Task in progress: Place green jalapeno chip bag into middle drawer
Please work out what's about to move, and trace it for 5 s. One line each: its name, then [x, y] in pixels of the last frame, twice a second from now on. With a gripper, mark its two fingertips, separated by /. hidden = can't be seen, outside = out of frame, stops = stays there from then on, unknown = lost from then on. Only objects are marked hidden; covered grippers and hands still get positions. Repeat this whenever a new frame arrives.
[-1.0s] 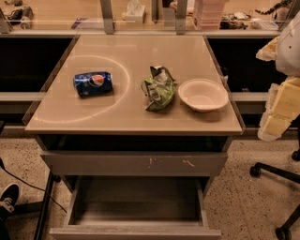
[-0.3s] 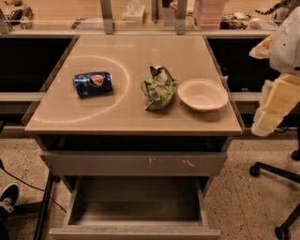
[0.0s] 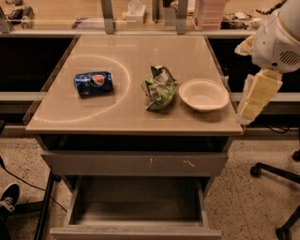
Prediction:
green jalapeno chip bag: [158, 89] [158, 89] [158, 89] [158, 89] [158, 89] [157, 90] [156, 90] [155, 94] [155, 95] [157, 99] [164, 109]
robot gripper: [242, 122]/[236, 51] [218, 105]/[217, 45] [200, 101]/[201, 47] [184, 105]/[186, 53] [169, 108]/[172, 59] [158, 111]/[160, 67] [148, 114]/[148, 76] [146, 102]/[146, 81] [146, 96]/[148, 84] [149, 98]/[152, 88] [157, 105]/[162, 94]

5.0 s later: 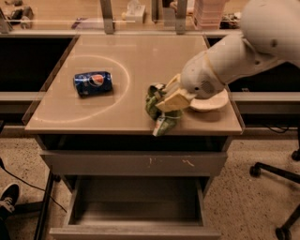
green jalapeno chip bag: [164, 109] [174, 117] [175, 140] [168, 175] [160, 202] [158, 214] [159, 211] [166, 204] [171, 200] [171, 202] [173, 208]
robot gripper: [157, 105]/[162, 94] [168, 111]/[173, 98] [170, 135]/[175, 122] [165, 169]/[170, 157] [156, 196]/[162, 185] [154, 208]/[160, 198] [156, 206]/[162, 196] [163, 199]/[168, 191] [168, 195]/[172, 189] [169, 198]/[174, 191] [171, 204]/[175, 197]

